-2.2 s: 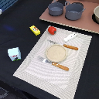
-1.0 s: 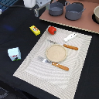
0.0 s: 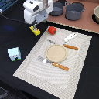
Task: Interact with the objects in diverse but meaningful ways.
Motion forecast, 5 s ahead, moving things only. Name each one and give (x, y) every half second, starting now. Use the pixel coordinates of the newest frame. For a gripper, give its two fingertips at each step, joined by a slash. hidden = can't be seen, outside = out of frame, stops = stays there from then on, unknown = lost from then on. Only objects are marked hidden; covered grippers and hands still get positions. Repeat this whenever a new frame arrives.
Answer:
yellow butter block: (35, 30) (35, 30) (37, 29) (38, 28) (40, 27) (40, 31) (38, 37) (36, 44) (33, 50) (30, 58) (30, 62)
gripper: (37, 23)/(40, 21) (33, 28)/(36, 26) (33, 30)/(36, 29) (34, 30)/(37, 28) (37, 26)/(40, 24) (36, 30)/(40, 29) (34, 38)/(39, 36) (32, 44)/(36, 43) (29, 50)/(34, 49) (26, 57)/(31, 56) (26, 67)/(31, 66)

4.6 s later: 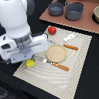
yellow butter block: (30, 59) (30, 63) (31, 67) stops
gripper: (26, 59)/(31, 58) (26, 68)/(32, 67) (26, 67)/(31, 66) (22, 60)/(28, 58) (17, 52)/(23, 51) (10, 46)/(16, 45) (9, 46)/(15, 46) (11, 46)/(16, 45) (8, 47)/(14, 46) (9, 48)/(14, 48) (11, 49)/(16, 48)

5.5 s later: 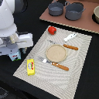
light blue milk carton: (15, 54) (18, 54) (20, 52) (33, 42) (43, 36) (48, 33) (51, 41) (53, 56) (53, 67) (54, 70) (55, 70)
gripper: (12, 52)/(17, 51) (12, 49)/(18, 48) (14, 47)/(19, 46) (28, 37)/(34, 35) (37, 29)/(43, 27) (42, 25)/(49, 23) (45, 34)/(52, 33) (48, 50)/(54, 49) (49, 63)/(55, 63) (49, 65)/(54, 65) (51, 64)/(57, 63)

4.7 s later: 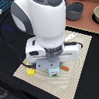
light blue milk carton: (54, 70) (55, 71) stops
gripper: (50, 65)/(56, 64) (51, 63)/(57, 63) (60, 51)/(67, 50) (71, 38)/(77, 36) (76, 34)/(79, 30) (80, 30)/(79, 27) (80, 28)/(79, 24) (77, 31)/(74, 28) (75, 33)/(72, 30) (73, 37)/(70, 34) (74, 38)/(71, 35)

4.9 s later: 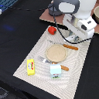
white toy fish: (71, 38) (71, 39) (72, 37) (67, 39) (60, 45) (57, 50) (56, 53) (57, 54) stops
gripper: (74, 38)/(71, 35) (75, 37)/(72, 35) (78, 34)/(74, 32) (73, 37)/(70, 33) (65, 44)/(62, 41) (62, 50)/(59, 46) (62, 51)/(60, 48) (61, 53)/(58, 50) (67, 46)/(64, 43) (69, 34)/(66, 31) (68, 28)/(66, 25)

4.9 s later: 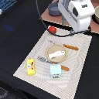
red toy tomato: (52, 30) (52, 30) (52, 30) (52, 30) (52, 30) (52, 30) (52, 30) (52, 31) (52, 31) (52, 31) (48, 35)
gripper: (69, 29)/(66, 25) (66, 28)/(66, 24) (63, 27)/(64, 23) (58, 22)/(59, 19) (56, 22)/(58, 19) (54, 22)/(57, 20) (54, 25)/(57, 22) (52, 29)/(55, 26) (50, 31)/(52, 29) (49, 32)/(52, 30) (48, 29)/(52, 26)

